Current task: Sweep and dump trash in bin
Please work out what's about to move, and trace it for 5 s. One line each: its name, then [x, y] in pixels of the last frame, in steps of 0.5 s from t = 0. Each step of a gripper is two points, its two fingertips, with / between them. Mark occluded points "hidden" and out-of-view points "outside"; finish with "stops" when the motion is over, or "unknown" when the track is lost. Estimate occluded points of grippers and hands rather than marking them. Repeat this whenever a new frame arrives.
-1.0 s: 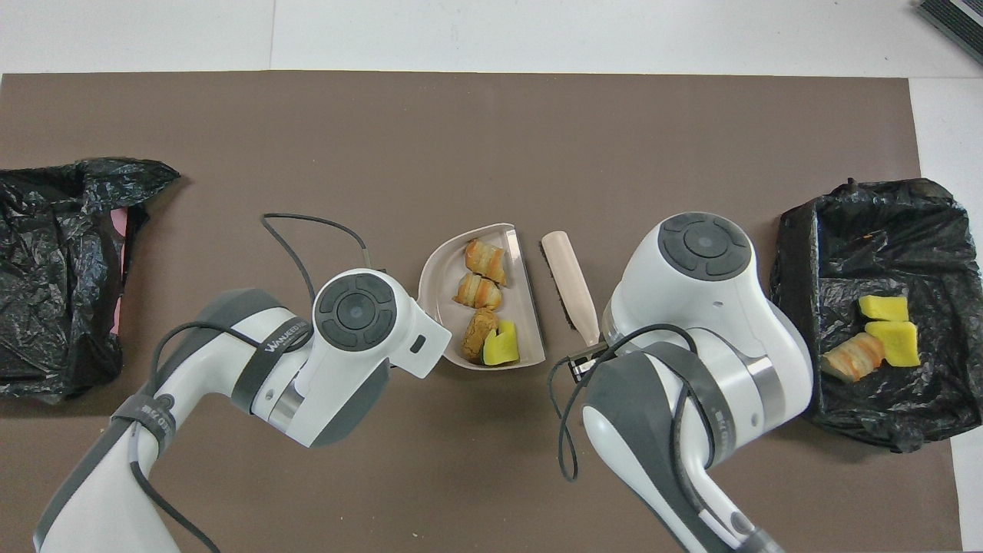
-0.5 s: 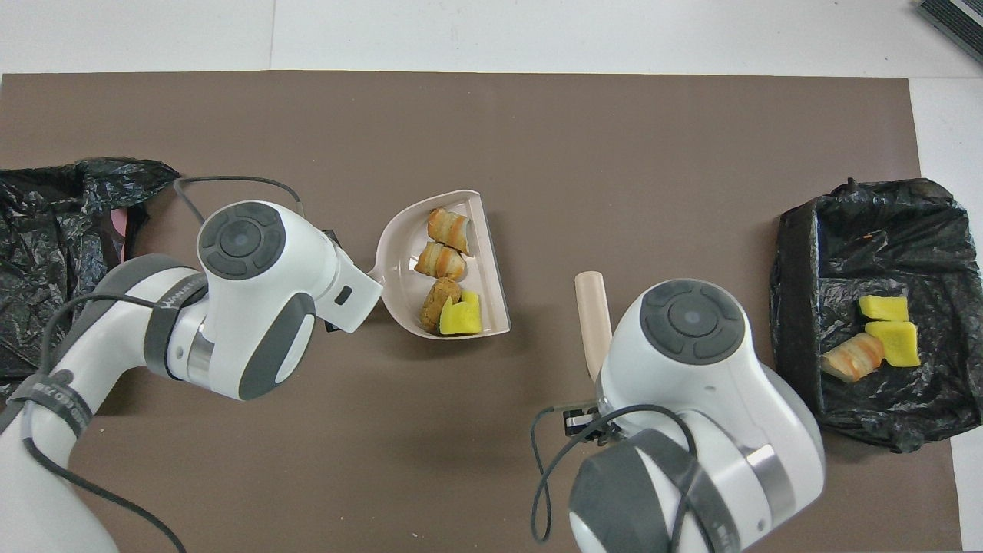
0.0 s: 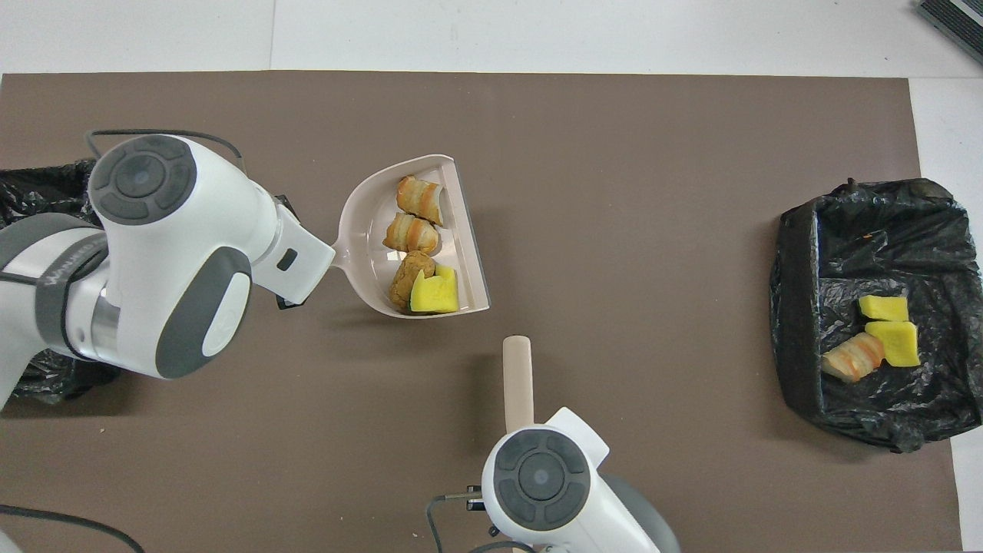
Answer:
beige dustpan: [398, 240] [306, 215] [193, 226] [77, 263] [11, 285] [5, 244] [5, 230] hidden hidden [76, 219] [203, 217]
beige hand brush: [522, 433] [500, 450] [496, 454] stops
striped croissant: [421, 198] [337, 171] [229, 182] [103, 217] [6, 246] hidden [7, 213] [17, 206] [22, 203] hidden hidden
striped croissant: [412, 235] [325, 208] [212, 219] [83, 255] hidden hidden hidden [8, 244] [8, 244] hidden hidden
brown bread roll: [412, 278] [321, 255] [204, 266] [75, 299] hidden hidden hidden [43, 284] [43, 284] [43, 284] hidden
yellow and green sponge: [435, 290] [343, 270] [223, 285] [89, 324] hidden hidden [6, 302] [22, 322] [29, 330] [29, 330] hidden
robot's left gripper: [308, 272]/[304, 251] [203, 243]/[200, 221] [88, 244]/[87, 221] outside outside outside outside outside outside outside [128, 292]/[108, 276]
robot's right gripper: [531, 501]/[513, 501] [504, 510]/[488, 510] [507, 508]/[485, 509] [531, 480]/[473, 483] [583, 351]/[524, 347] [714, 266]/[652, 263] [883, 258]/[805, 252] outside/[954, 272] outside/[945, 278] outside/[941, 295] outside/[929, 312]

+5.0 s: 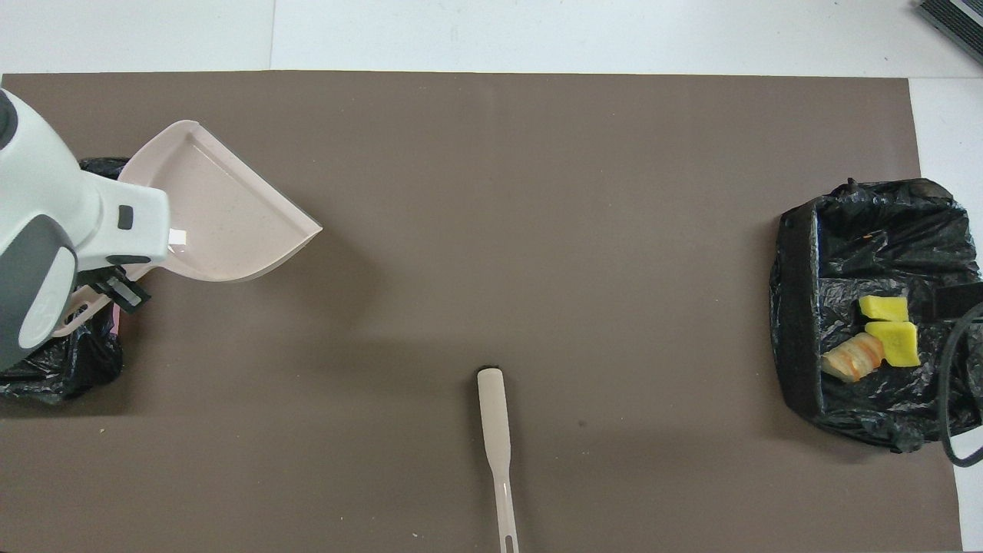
beige dustpan: [198, 217] [305, 224] [397, 223] [450, 229] [477, 236] stops
robot's left gripper: [120, 291]/[100, 274] [268, 316]/[245, 307] [382, 316]/[358, 310] [453, 307]/[433, 304] [484, 307]/[465, 306] [491, 297]/[472, 297] [498, 280]/[442, 283] [403, 226]/[338, 232] [284, 218]/[215, 216] [199, 251]/[122, 247] [129, 277]/[42, 270]
robot's right gripper: outside/[930, 311] outside/[916, 305] outside/[919, 301] outside/[921, 302] outside/[931, 301] outside/[924, 300] outside/[917, 294] stops

